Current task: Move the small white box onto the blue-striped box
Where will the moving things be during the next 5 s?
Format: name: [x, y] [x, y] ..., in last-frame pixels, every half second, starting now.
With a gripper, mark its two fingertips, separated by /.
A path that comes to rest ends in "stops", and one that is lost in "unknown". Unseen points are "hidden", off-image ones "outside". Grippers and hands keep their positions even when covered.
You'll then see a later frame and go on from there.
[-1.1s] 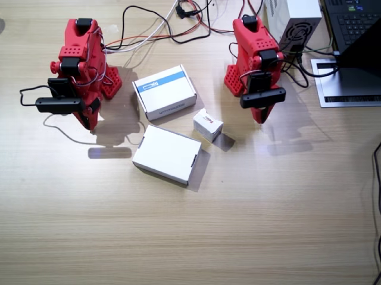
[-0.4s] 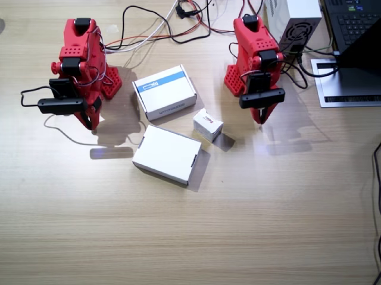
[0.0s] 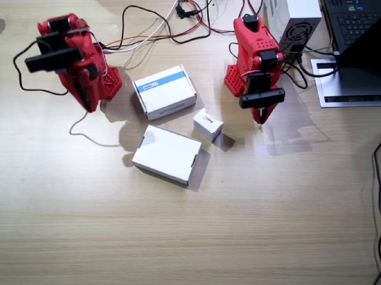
small white box: [208, 125] [208, 125] [208, 125] [208, 125] [207, 120] [184, 134] [172, 141] stops
robot's left gripper: [262, 125]/[262, 125] [262, 125]/[261, 125] [261, 125]/[261, 125] [261, 125]/[261, 125] [261, 125]/[261, 125] [261, 125]/[261, 125] [261, 126]/[261, 126] [238, 104]/[221, 103] [198, 118]/[175, 122] [184, 139]/[162, 145] [182, 142]/[173, 144]
robot's right gripper: [93, 111]/[93, 111] [155, 97]/[170, 83] [194, 123]/[213, 106] [206, 132]/[217, 120] [215, 115]/[219, 111] [176, 141]/[184, 137] [168, 145]/[191, 133] [115, 152]/[147, 145] [70, 135]/[99, 135] [86, 132]/[112, 133] [87, 133]/[112, 133]

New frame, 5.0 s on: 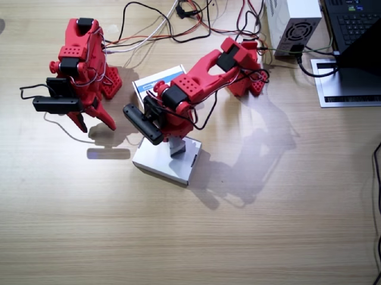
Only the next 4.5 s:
small white box: [173, 140] [165, 95] [161, 81] stops
robot's left gripper: [182, 142]/[173, 144] [167, 86]/[158, 84] [174, 82]/[147, 78] [246, 109]/[225, 115] [273, 120]/[273, 121] [265, 123]/[265, 123] stops
robot's right gripper: [87, 133]/[112, 133] [91, 133]/[114, 133] [90, 132]/[110, 133] [95, 132]/[101, 133] [97, 132]/[97, 132] [89, 132]/[89, 132] stops

